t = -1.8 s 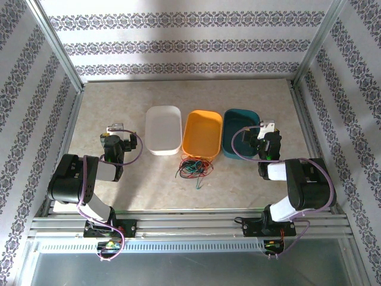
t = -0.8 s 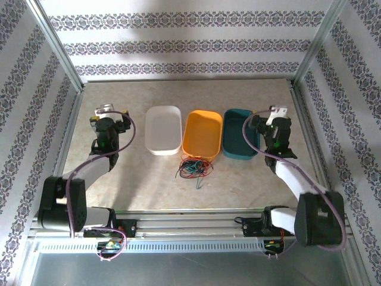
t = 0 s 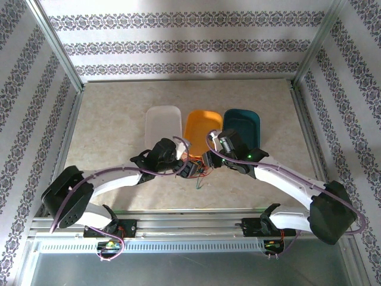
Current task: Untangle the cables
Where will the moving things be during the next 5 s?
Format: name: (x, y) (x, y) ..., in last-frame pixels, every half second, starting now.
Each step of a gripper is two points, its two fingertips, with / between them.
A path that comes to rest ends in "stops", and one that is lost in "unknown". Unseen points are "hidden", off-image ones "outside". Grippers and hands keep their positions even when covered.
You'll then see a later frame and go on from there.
robot's left gripper: (180, 153)/(196, 165) (186, 155)/(200, 168) (188, 158)/(199, 168) (191, 159)/(199, 166) (194, 162)/(197, 164) (196, 163)/(197, 164) (196, 163)/(197, 164) (193, 162)/(199, 168) (181, 157)/(194, 168) (161, 147)/(179, 153) (168, 157)/(181, 164)
robot's right gripper: (204, 157)/(211, 155) (212, 163)/(214, 163) (212, 165)/(214, 165) (212, 165)/(213, 165) (211, 162)/(218, 162) (210, 167)/(217, 167) (218, 163)/(218, 163) (215, 153)/(224, 152) (198, 172)/(206, 170) (186, 171)/(193, 168) (191, 169)/(192, 168)

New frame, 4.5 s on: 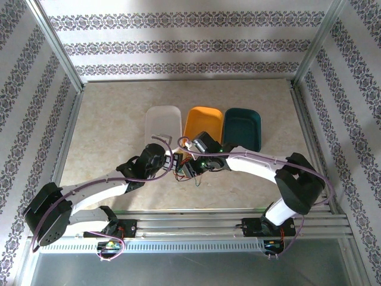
black cable: (187, 169) (187, 168) (194, 162) (206, 156) (208, 158) (208, 161) (208, 160) (225, 144) (246, 123) (269, 101) (268, 103)
black cable: (189, 167) (189, 166) (194, 164) (205, 158) (207, 161) (206, 165) (203, 166) (199, 164) (196, 162) (192, 163) (190, 163)
black cable: (188, 168) (188, 167) (193, 164) (205, 160) (206, 163) (205, 168) (202, 169) (198, 167) (194, 165) (190, 166) (189, 166)
red cables: (189, 165) (190, 165) (196, 166) (208, 161) (209, 162) (207, 165) (205, 166) (205, 167) (204, 168) (202, 169) (201, 170)
green cable: (190, 170) (190, 169) (195, 166) (206, 160) (207, 163) (206, 169) (203, 171) (200, 168) (197, 168) (192, 170) (190, 170)
robot's left gripper: (161, 147)/(179, 153) (169, 158)/(181, 165) (181, 161)/(186, 164) (183, 164)/(186, 166) (186, 158)/(197, 171) (197, 162)/(202, 169) (196, 168)/(196, 168) (191, 169)/(191, 169) (180, 172)/(180, 172) (175, 171)/(175, 171) (177, 170)/(177, 170)
robot's right gripper: (186, 171)/(193, 168) (191, 169)/(192, 168) (198, 161)/(198, 161) (209, 141)/(209, 141) (206, 148)/(206, 148) (203, 149)/(203, 149) (221, 135)/(221, 135) (251, 116)/(251, 116) (279, 101)/(279, 101) (295, 73)/(295, 73) (273, 80)/(273, 80)

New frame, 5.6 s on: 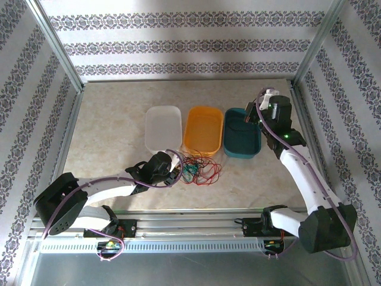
black cable: (250, 123) (244, 135) (241, 138) (241, 139) (240, 139) (240, 139) (240, 139) (240, 139) (240, 139) hidden hidden
robot's right gripper: (250, 105)/(250, 105) (238, 120)/(238, 120) (230, 126)/(236, 128) (228, 117)/(237, 119) (196, 160)/(202, 159) (191, 181)/(196, 179) (188, 178)/(194, 175) (191, 173)/(191, 173) (189, 172)/(190, 172) (193, 160)/(193, 160) (209, 142)/(209, 142)

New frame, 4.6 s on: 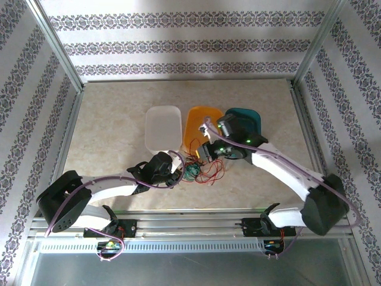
black cable: (192, 163) (193, 164) (193, 164) (193, 164) (193, 164) (195, 162) (201, 147) (222, 122) (238, 125) (242, 132) (240, 136)
robot's right gripper: (197, 153)/(197, 153) (209, 146)/(209, 146) (205, 170)/(212, 169) (198, 165)/(205, 164) (199, 162)/(202, 163) (201, 158)/(201, 158) (216, 135)/(216, 135) (247, 102)/(247, 102) (264, 99)/(264, 100) (248, 131)/(249, 131) (240, 130)/(247, 134)

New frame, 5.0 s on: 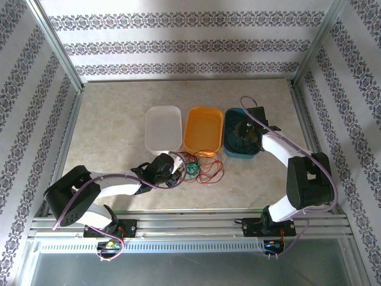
black cable: (188, 165) (188, 165) (188, 165) (195, 162) (202, 159) (210, 157) (205, 162) (203, 165) (202, 165) (199, 164) (198, 161)
green cable: (192, 169) (192, 169) (192, 169) (205, 163) (219, 157) (232, 152) (217, 163) (210, 169) (209, 173) (204, 175) (203, 178)
robot's left gripper: (179, 172)/(179, 172) (179, 171)/(179, 171) (179, 172)/(179, 172) (179, 172)/(179, 172) (182, 168)/(182, 168) (181, 172)/(181, 172) (182, 171)/(186, 175) (191, 166)/(197, 174) (194, 171)/(194, 171) (189, 165)/(189, 165) (190, 165)/(190, 165)
robot's right gripper: (240, 131)/(247, 134) (243, 118)/(253, 122) (197, 159)/(204, 158) (194, 160)/(198, 158) (205, 146)/(205, 146) (236, 125)/(236, 125) (218, 140)/(218, 140) (211, 143)/(211, 143) (210, 149)/(217, 149) (201, 158)/(210, 154) (188, 164)/(195, 160)

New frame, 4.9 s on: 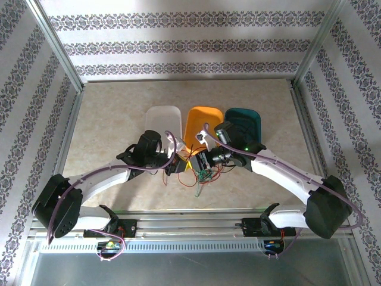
black cable: (198, 161) (198, 159) (198, 158) (201, 150) (198, 148) (195, 148) (201, 138) (227, 108) (243, 122) (242, 128) (241, 135)
red cables: (196, 169) (194, 168) (193, 168) (198, 166) (201, 163) (199, 164) stops
robot's left gripper: (190, 165)/(190, 165) (188, 160)/(188, 160) (188, 157)/(189, 159) (184, 156)/(187, 159) (185, 155)/(186, 155) (185, 151)/(185, 151) (176, 149)/(176, 149) (173, 152)/(173, 152) stops
robot's right gripper: (189, 164)/(195, 160) (190, 166)/(196, 163) (190, 163)/(190, 163) (197, 145)/(197, 145) (193, 147)/(193, 147) (193, 150)/(193, 150) (203, 138)/(203, 138) (228, 100)/(228, 100) (239, 109)/(239, 109) (233, 128)/(233, 128) (231, 130)/(236, 133)

